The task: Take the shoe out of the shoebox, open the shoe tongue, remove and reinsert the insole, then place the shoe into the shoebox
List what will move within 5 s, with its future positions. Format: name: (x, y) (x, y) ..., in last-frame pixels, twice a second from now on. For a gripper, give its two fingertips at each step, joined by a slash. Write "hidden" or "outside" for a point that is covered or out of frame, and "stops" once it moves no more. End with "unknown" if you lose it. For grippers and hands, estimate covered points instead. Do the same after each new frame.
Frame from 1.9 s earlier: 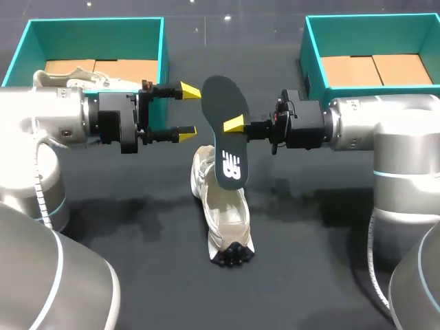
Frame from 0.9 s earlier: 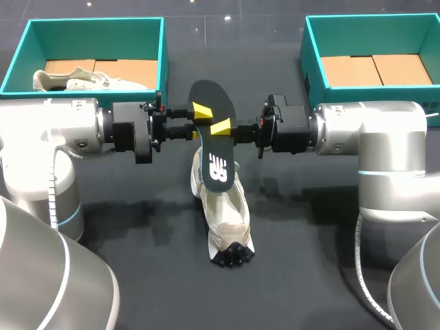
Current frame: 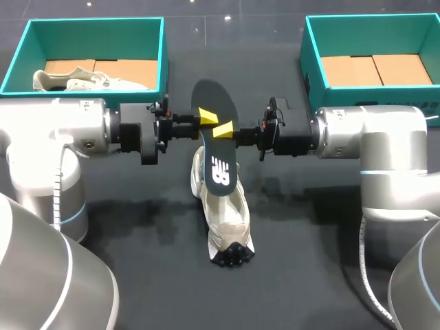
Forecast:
black insole with white logo: (216, 135) (216, 138) (211, 135) (196, 136) (182, 146) (176, 160) (170, 172) (169, 172) (175, 197) (176, 218) (178, 219)
robot's left gripper: (217, 121)/(216, 126) (218, 123)/(218, 125) (213, 121)/(213, 123) (197, 122)/(197, 124) (183, 131)/(183, 133) (176, 143)/(176, 145) (174, 156)/(173, 158) (171, 155)/(171, 157) (179, 177)/(179, 180) (179, 200)/(179, 203) (180, 207)/(179, 210)
robot's right gripper: (212, 133)/(212, 134) (212, 132)/(212, 134) (219, 126)/(218, 146) (233, 129)/(232, 155) (242, 136)/(245, 156) (247, 135)/(252, 155) (244, 152)/(256, 160) (244, 150)/(257, 159) (256, 176)/(267, 172) (270, 184)/(281, 174) (269, 207)/(282, 188)

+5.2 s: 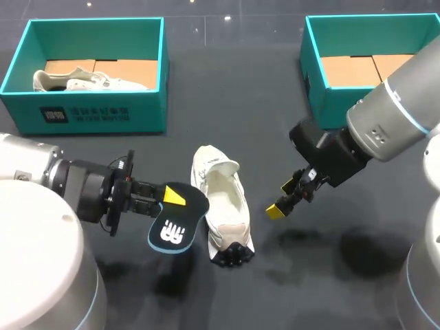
black insole with white logo: (179, 217) (183, 216) (186, 210) (199, 208) (206, 209) (209, 211) (210, 212) (212, 212) (215, 212) (217, 212) (219, 210)
robot's left gripper: (184, 206)/(184, 208) (189, 210)/(188, 213) (195, 207)/(195, 210) (210, 205)/(210, 207) (217, 209)/(217, 212) (220, 211)/(220, 213) (221, 210)/(220, 213) (220, 211)/(220, 214) (220, 213)/(220, 216) (224, 213)/(224, 216) (230, 213)/(229, 215)
robot's right gripper: (269, 215)/(283, 193) (266, 223)/(281, 200) (269, 229)/(275, 196) (270, 230)/(273, 196) (275, 221)/(271, 187) (267, 222)/(261, 189) (260, 228)/(254, 195) (255, 232)/(249, 199) stops

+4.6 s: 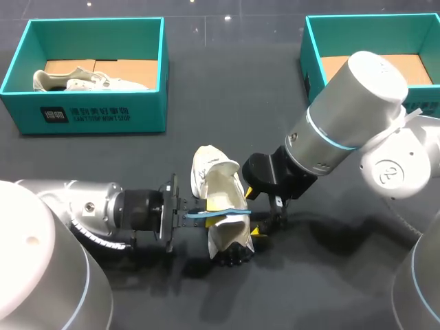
black insole with white logo: (218, 212) (219, 209) (222, 210) (222, 210) (223, 210) (224, 209) stops
robot's left gripper: (227, 213)/(227, 216) (228, 212)/(228, 215) (228, 212)/(228, 215) (226, 211)/(226, 214) (226, 210)/(226, 212) (227, 209)/(227, 211) (225, 207)/(225, 209) (227, 205)/(227, 207) (228, 199)/(229, 211) (230, 198)/(231, 212) (232, 206)/(233, 208)

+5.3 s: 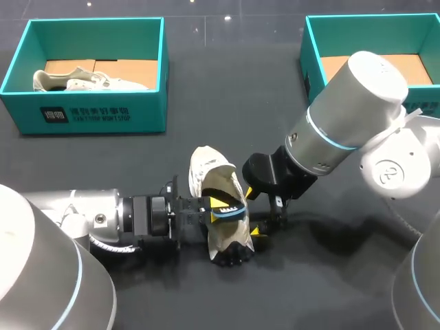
black insole with white logo: (224, 204) (224, 203) (224, 201) (223, 200) (223, 198) stops
robot's left gripper: (228, 208)/(228, 210) (223, 207)/(223, 209) (225, 202)/(226, 211) (228, 202)/(229, 216) (232, 209)/(232, 212) (229, 208)/(229, 210) (232, 200)/(233, 212) (234, 207)/(234, 209) (229, 209)/(229, 211) (231, 201)/(231, 212) (231, 206)/(231, 215)

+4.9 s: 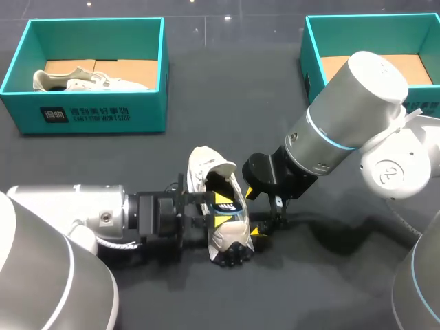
robot's left gripper: (232, 204)/(231, 215) (230, 212)/(230, 214) (234, 205)/(234, 213) (231, 202)/(229, 216) (225, 207)/(223, 220) (210, 206)/(205, 220) (183, 207)/(176, 220) (155, 195)/(143, 207) (131, 176)/(128, 178) (127, 168)/(127, 168) (149, 174)/(149, 174)
robot's right gripper: (254, 235)/(249, 202) (254, 235)/(249, 202) (254, 235)/(249, 202) (254, 235)/(249, 202) (254, 234)/(249, 201) (271, 232)/(267, 199) (297, 229)/(293, 196) (309, 229)/(305, 196) stops

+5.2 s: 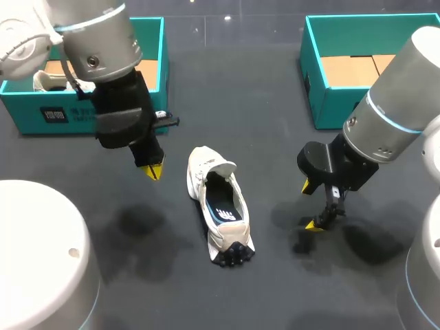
robot's left gripper: (158, 177)/(158, 177) (179, 195)/(179, 195) (199, 210)/(199, 210) (204, 212)/(204, 212) (216, 219)/(216, 219) (223, 220)/(223, 220) (221, 234)/(221, 234) (230, 227)/(230, 227) (226, 234)/(226, 234) (230, 220)/(230, 220) (229, 231)/(229, 231)
robot's right gripper: (310, 229)/(306, 196) (322, 226)/(321, 194) (336, 231)/(336, 197) stops

